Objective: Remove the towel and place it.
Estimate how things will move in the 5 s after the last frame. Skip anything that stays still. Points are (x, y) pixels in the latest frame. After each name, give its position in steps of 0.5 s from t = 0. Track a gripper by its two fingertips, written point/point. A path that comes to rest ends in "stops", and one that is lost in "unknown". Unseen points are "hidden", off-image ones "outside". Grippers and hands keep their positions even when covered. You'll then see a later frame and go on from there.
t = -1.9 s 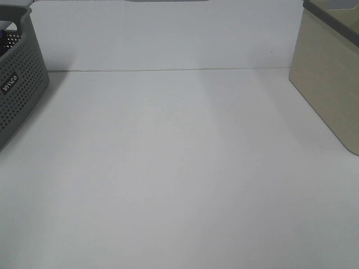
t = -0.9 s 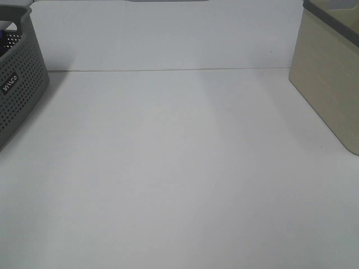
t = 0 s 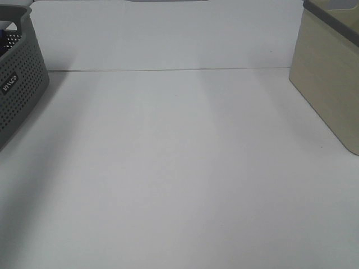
blue towel: (2, 41) (2, 41) (2, 41) (2, 41) (2, 41) (2, 41) (2, 41) (2, 41) (3, 47) (3, 51) (2, 53)

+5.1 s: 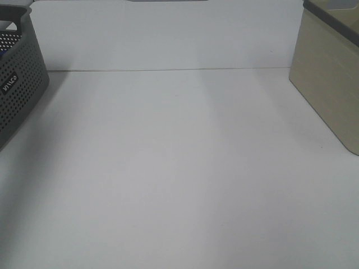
blue towel: (2, 53) hidden (8, 56) (39, 54) (30, 64) (31, 67) (31, 69) (32, 70) (46, 50) (61, 46) (77, 59)
right gripper: outside (320, 104)/(309, 153) (248, 56)/(247, 89) (161, 43)/(161, 68) (77, 41)/(71, 66) (59, 59)/(56, 77) (42, 76)/(42, 89) (29, 91)/(31, 98) (73, 65)/(77, 73) (96, 52)/(101, 59) outside

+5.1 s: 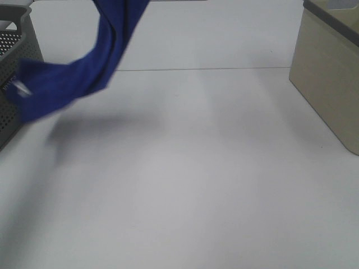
blue towel: (82, 63) (150, 65) (134, 68) (139, 56) (145, 44) (150, 37) (154, 40) (158, 43) (156, 51) (149, 62) (145, 88)

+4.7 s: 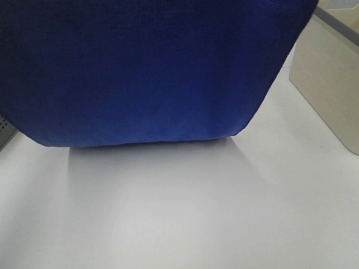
blue towel: (146, 66) (144, 99) (143, 124) (142, 125) (148, 150) (149, 165) (150, 180) (152, 194) stops
right gripper: outside outside (288, 78)/(295, 90) (282, 81)/(288, 93) (273, 127)/(279, 139) outside outside outside outside outside outside

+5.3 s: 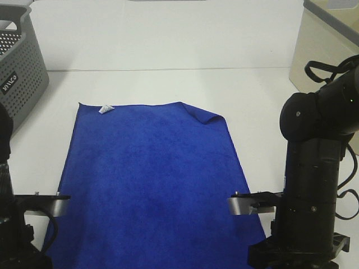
left gripper: outside outside outside (39, 163)/(72, 171) (30, 116)/(63, 116) (43, 111)/(74, 109) (54, 114)/(82, 110) (65, 117)/(91, 111) (67, 116)/(93, 111) (70, 116)/(97, 112) (82, 117)/(105, 115)
right gripper: outside outside outside (235, 153)/(266, 155) (249, 102)/(286, 108) (249, 93)/(285, 101) (238, 100)/(271, 107) (227, 107)/(257, 112) (222, 108)/(251, 115) (210, 110)/(239, 115) (189, 114)/(214, 114)

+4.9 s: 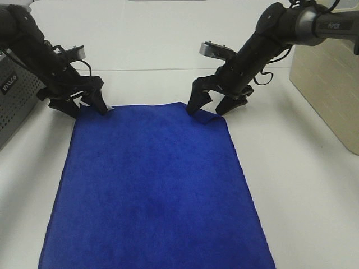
blue towel: (153, 194) (154, 195) (154, 195) (154, 195) (151, 189) (146, 178) (144, 170) (147, 166) (148, 167) (148, 170) (148, 173)
left gripper: (76, 117)/(104, 114) (98, 119)/(108, 117) (101, 120)/(105, 118) (99, 119)/(103, 118) (98, 104)/(102, 103) (98, 77)/(102, 75) (105, 58)/(110, 55) (114, 57)/(119, 53) (117, 62)/(122, 59) (119, 69)/(123, 65) (120, 75)/(125, 71)
right gripper: (190, 113)/(219, 114) (188, 115)/(198, 114) (198, 114)/(202, 114) (203, 114)/(206, 113) (204, 105)/(208, 105) (195, 86)/(200, 84) (191, 71)/(195, 70) (191, 58)/(194, 57) (191, 65)/(195, 65) (192, 78)/(196, 77) (192, 85)/(195, 84)

